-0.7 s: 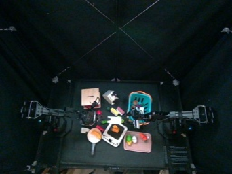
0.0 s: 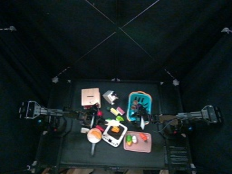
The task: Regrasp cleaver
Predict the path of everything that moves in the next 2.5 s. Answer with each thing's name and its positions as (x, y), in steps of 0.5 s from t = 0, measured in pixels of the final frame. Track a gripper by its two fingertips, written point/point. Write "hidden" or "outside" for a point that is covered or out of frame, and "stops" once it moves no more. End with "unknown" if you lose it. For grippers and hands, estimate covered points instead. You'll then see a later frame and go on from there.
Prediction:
robot's right gripper: (129, 123)/(130, 116) (135, 126)/(138, 120) (136, 123)/(136, 115) (129, 127)/(128, 119) (126, 128)/(126, 120) (124, 130)/(124, 122)

